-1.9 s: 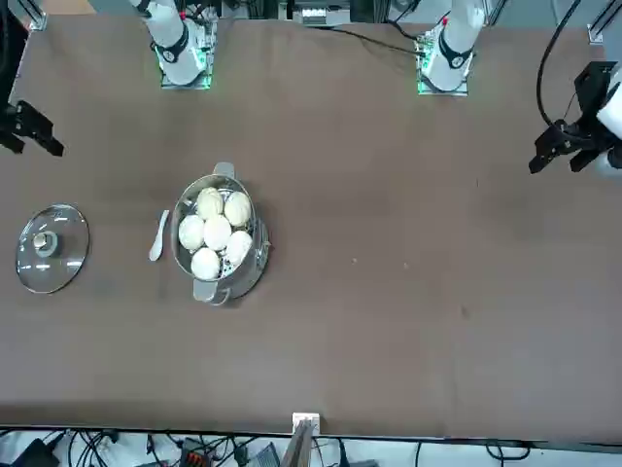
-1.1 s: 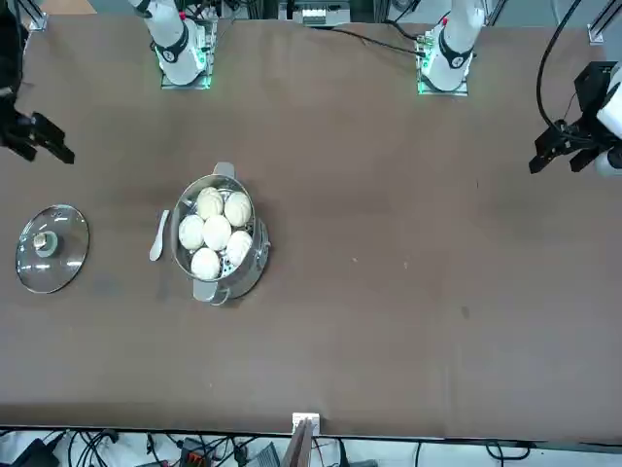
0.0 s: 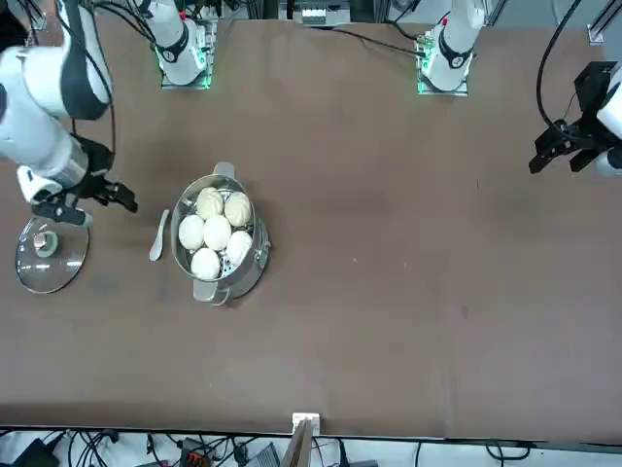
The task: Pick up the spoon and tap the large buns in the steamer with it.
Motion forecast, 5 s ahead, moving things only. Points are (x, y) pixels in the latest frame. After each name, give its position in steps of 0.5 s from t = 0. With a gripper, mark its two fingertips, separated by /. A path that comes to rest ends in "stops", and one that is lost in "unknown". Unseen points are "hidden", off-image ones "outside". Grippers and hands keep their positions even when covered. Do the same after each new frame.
left gripper: (135, 209)/(105, 202) (154, 226)/(127, 218) (162, 230)/(140, 223) (169, 231)/(149, 224) (170, 231)/(153, 225) (170, 231)/(156, 226) (169, 230)/(158, 227) stops

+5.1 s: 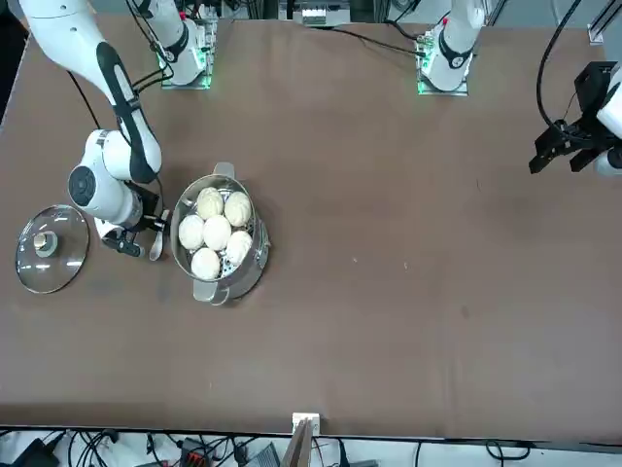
white plastic spoon: (158, 237) (158, 237) (158, 237) (158, 237) (157, 237) (157, 238) (153, 238) (143, 238) (128, 231) (148, 226) (191, 221)
left gripper: (168, 232)/(161, 229) (168, 232)/(161, 229) (168, 232)/(162, 229) (168, 232)/(162, 229) (168, 232)/(163, 229) (168, 232)/(163, 229) (165, 232)/(161, 228) (156, 232)/(153, 228) (142, 224)/(140, 219) (162, 217)/(160, 212) (201, 210)/(199, 205)

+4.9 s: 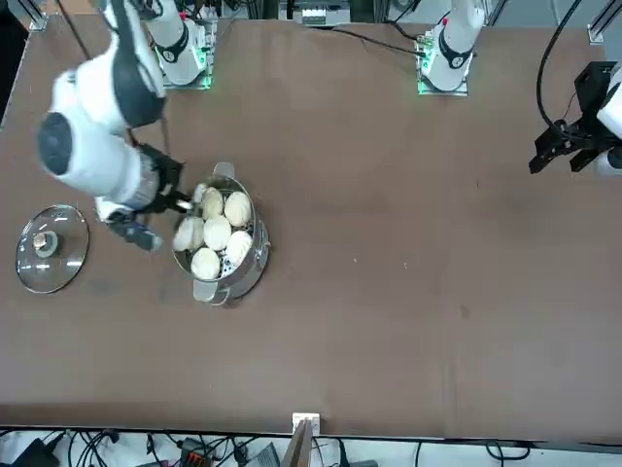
white plastic spoon: (189, 221) (199, 220) (209, 220) (217, 220) (216, 221) (215, 221) (215, 222) (215, 223) (212, 223) (196, 218) (161, 209)
left gripper: (198, 209)/(196, 204) (209, 212)/(207, 207) (219, 214)/(218, 209) (227, 216)/(225, 211) (227, 216)/(225, 211) (226, 217)/(224, 212) (226, 218)/(224, 213) (226, 219)/(224, 214) (224, 218)/(222, 213) (206, 214)/(205, 209) (170, 205)/(170, 199)

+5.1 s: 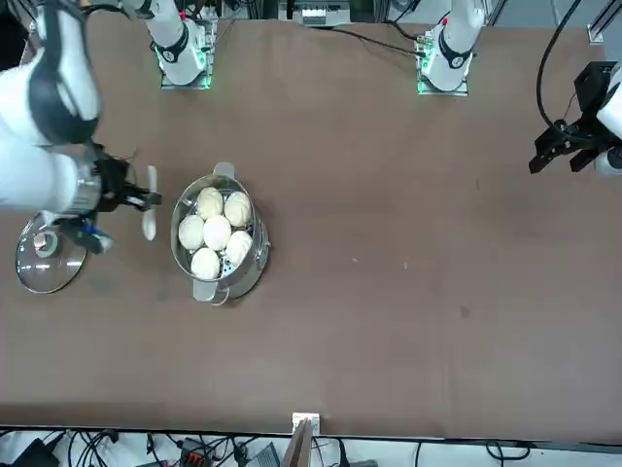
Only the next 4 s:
white plastic spoon: (151, 206) (113, 207) (118, 218) (139, 235) (152, 240) stops
left gripper: (160, 202)/(160, 197) (122, 201)/(122, 196) (127, 213)/(127, 208) (147, 231)/(147, 227) (160, 236)/(160, 232) (164, 237)/(164, 232) (151, 239)/(147, 233) (102, 235)/(92, 227) (64, 205)/(30, 201)

